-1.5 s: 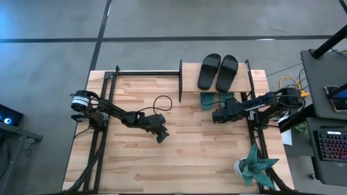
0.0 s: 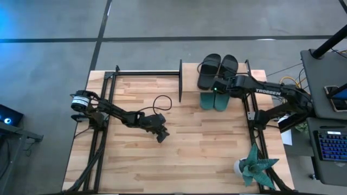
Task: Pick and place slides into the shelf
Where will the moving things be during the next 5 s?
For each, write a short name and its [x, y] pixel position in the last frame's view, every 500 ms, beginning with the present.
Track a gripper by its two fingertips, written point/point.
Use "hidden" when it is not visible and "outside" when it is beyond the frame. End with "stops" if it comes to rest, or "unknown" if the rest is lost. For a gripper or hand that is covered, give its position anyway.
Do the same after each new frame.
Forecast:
robot's left gripper: [168, 130]/[170, 134] [168, 130]/[170, 134] [168, 129]/[170, 134] [168, 129]/[170, 133] [168, 129]/[170, 133] [168, 129]/[170, 133] [168, 129]/[170, 133] [167, 130]/[169, 134] [169, 129]/[171, 133] [169, 128]/[171, 132] [158, 115]/[160, 120]
robot's right gripper: [229, 83]/[229, 83] [223, 83]/[223, 83] [224, 85]/[224, 85] [228, 85]/[228, 85] [218, 79]/[218, 79] [205, 83]/[205, 83] [210, 86]/[210, 86] [210, 87]/[210, 87] [207, 87]/[207, 87] stops

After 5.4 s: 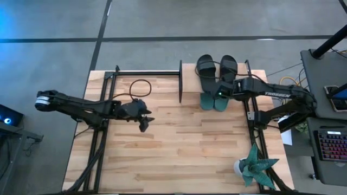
robot's left gripper: [152, 113]/[154, 118] [152, 112]/[154, 117] [152, 113]/[155, 118] [152, 113]/[155, 118] [153, 113]/[155, 118] [156, 116]/[157, 120] [155, 114]/[154, 120] [145, 114]/[143, 119] [135, 118]/[130, 124] [137, 119]/[134, 124] [137, 113]/[136, 119]
robot's right gripper: [222, 88]/[222, 88] [225, 88]/[225, 88] [227, 90]/[227, 90] [228, 87]/[228, 87] [230, 85]/[230, 85] [228, 80]/[228, 80] [223, 86]/[223, 86] [221, 99]/[221, 99] [230, 105]/[230, 105] [225, 107]/[225, 107] [229, 106]/[229, 106]

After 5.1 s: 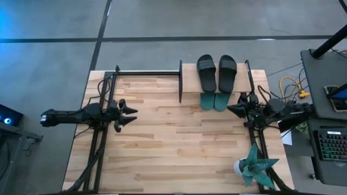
robot's left gripper: [137, 112]/[137, 118] [137, 110]/[137, 115] [137, 110]/[137, 115] [137, 109]/[137, 115] [138, 115]/[137, 121] [138, 118]/[137, 124] stops
robot's right gripper: [227, 108]/[227, 108] [225, 104]/[225, 104] [224, 104]/[224, 104] [224, 106]/[224, 106] [221, 111]/[221, 111] stops

